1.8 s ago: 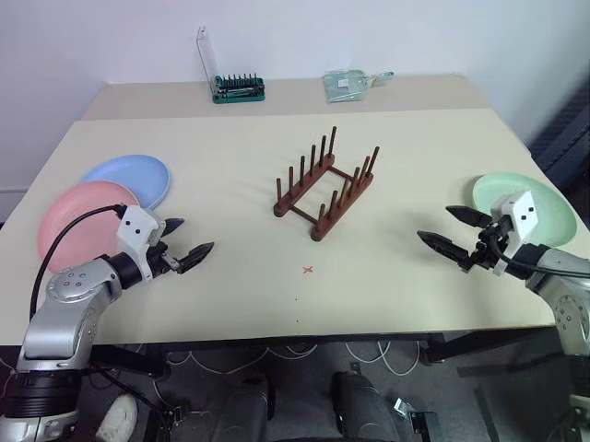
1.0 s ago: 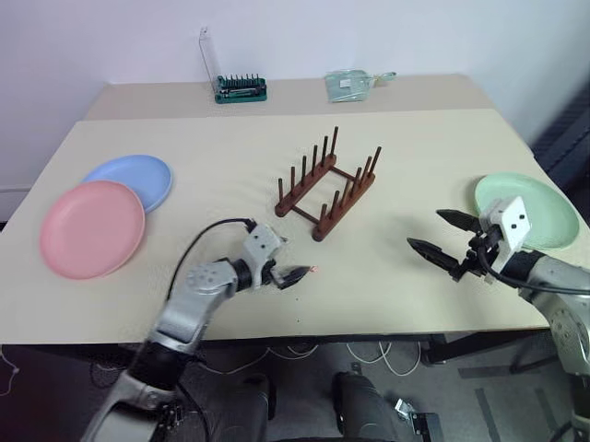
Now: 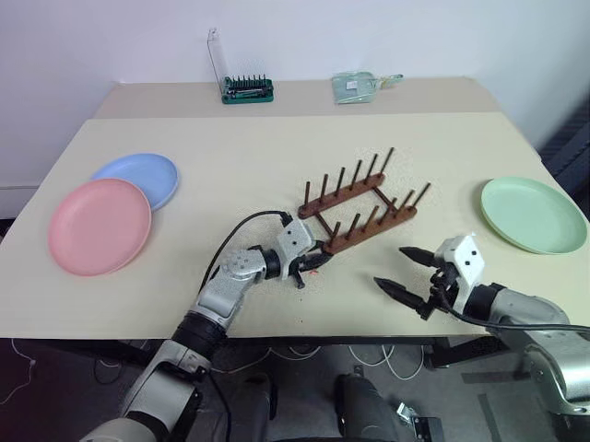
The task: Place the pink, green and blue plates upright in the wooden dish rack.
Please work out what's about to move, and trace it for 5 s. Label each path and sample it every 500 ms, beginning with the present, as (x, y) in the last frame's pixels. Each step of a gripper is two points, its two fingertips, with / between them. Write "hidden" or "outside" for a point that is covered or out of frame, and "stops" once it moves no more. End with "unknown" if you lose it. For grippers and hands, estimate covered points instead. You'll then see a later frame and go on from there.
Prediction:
pink plate: (92, 229) (92, 229) (92, 229) (92, 229) (92, 229) (92, 229) (92, 229) (108, 206) (153, 145) (287, 112) (304, 122)
blue plate: (126, 186) (126, 186) (126, 186) (126, 186) (126, 186) (126, 186) (126, 186) hidden (112, 190) stops
left gripper: (324, 243)/(333, 255) (301, 238)/(312, 263) (317, 255)/(323, 270) (322, 246)/(325, 250) (302, 236)/(306, 241) (139, 198)/(136, 227) (63, 218)/(58, 249) (69, 224)/(66, 237) (98, 154)/(100, 160) (227, 101)/(229, 109) (250, 108)/(253, 114)
right gripper: (398, 249)/(373, 278) (408, 258)/(389, 279) (410, 254)/(403, 263) (402, 240)/(401, 243) (396, 239)/(395, 243) (369, 235)/(367, 239) (353, 231)/(351, 234) (351, 233)/(349, 236) (334, 187)/(325, 210) (299, 157)/(297, 193) (299, 173)/(301, 180)

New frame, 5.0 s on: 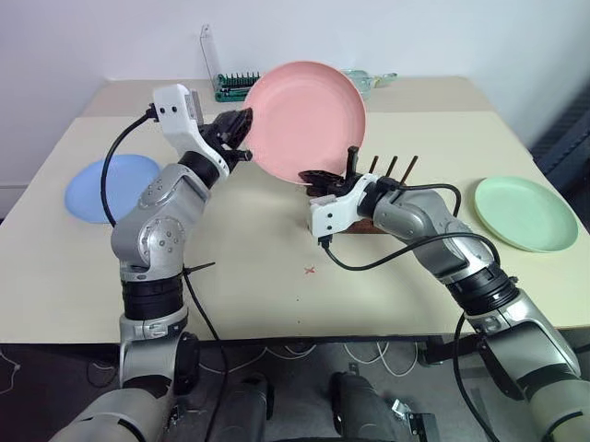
pink plate: (304, 122) (360, 122) (416, 122) (421, 151) (423, 168) stops
green plate: (525, 212) (525, 212) (525, 212) (525, 212) (525, 212) (522, 208) (531, 206) (531, 89) (361, 66) (378, 118) (374, 161)
left gripper: (250, 108)/(253, 114) (247, 158)/(260, 173) (243, 209)/(266, 231) (246, 215)/(268, 237) (244, 216)/(268, 239) (291, 223)/(311, 257) (315, 222)/(335, 260) (311, 220)/(334, 256) (287, 220)/(309, 252) (247, 219)/(271, 247) (249, 217)/(272, 245)
right gripper: (299, 173)/(301, 180) (356, 148)/(356, 154) (413, 123)/(411, 128) (418, 125)/(416, 129) (452, 118)/(446, 119) (484, 192)/(468, 202) (493, 225)/(482, 236) (508, 92)/(502, 98) (372, 76)/(368, 80) (379, 105)/(376, 109) (372, 126)/(368, 129)

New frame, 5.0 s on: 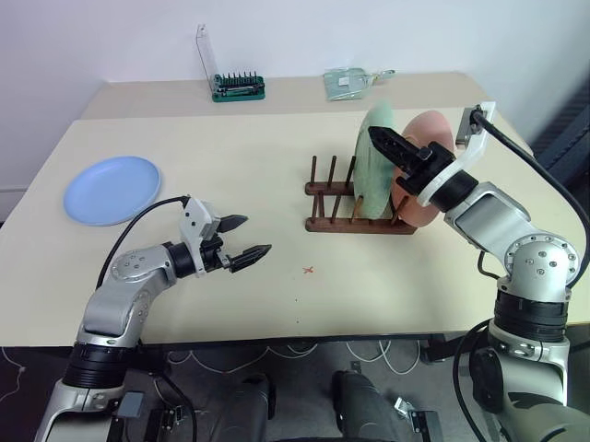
blue plate: (112, 190) (112, 190) (112, 190) (109, 189) (159, 143) (252, 104) (280, 96) (273, 88) (261, 32) (324, 122) (324, 147)
left gripper: (249, 217)/(272, 245) (180, 186)/(212, 197) (111, 155)/(151, 149) (85, 200)/(88, 203) (118, 151)/(119, 158) (197, 101)/(200, 108) (226, 91)/(228, 99) (125, 57)/(157, 44) (138, 149)/(178, 156) (239, 207)/(264, 231) (240, 206)/(265, 231)
right gripper: (372, 126)/(368, 129) (344, 116)/(332, 149) (317, 107)/(296, 169) (293, 136)/(278, 194) (296, 138)/(281, 194) (277, 149)/(275, 197) (274, 154)/(277, 176) (262, 150)/(265, 159) (245, 79)/(239, 84) (316, 102)/(313, 106) (321, 117)/(305, 116)

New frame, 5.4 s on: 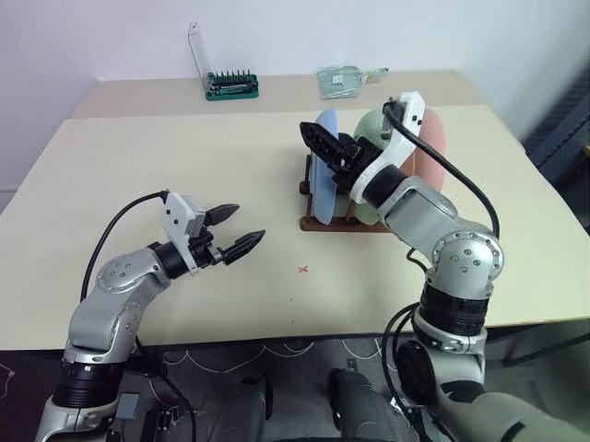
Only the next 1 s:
left gripper: (241, 205)/(266, 230) (242, 206)/(267, 231) (214, 201)/(241, 223)
right gripper: (324, 128)/(300, 123) (360, 115)/(327, 141) (472, 168)/(440, 195)

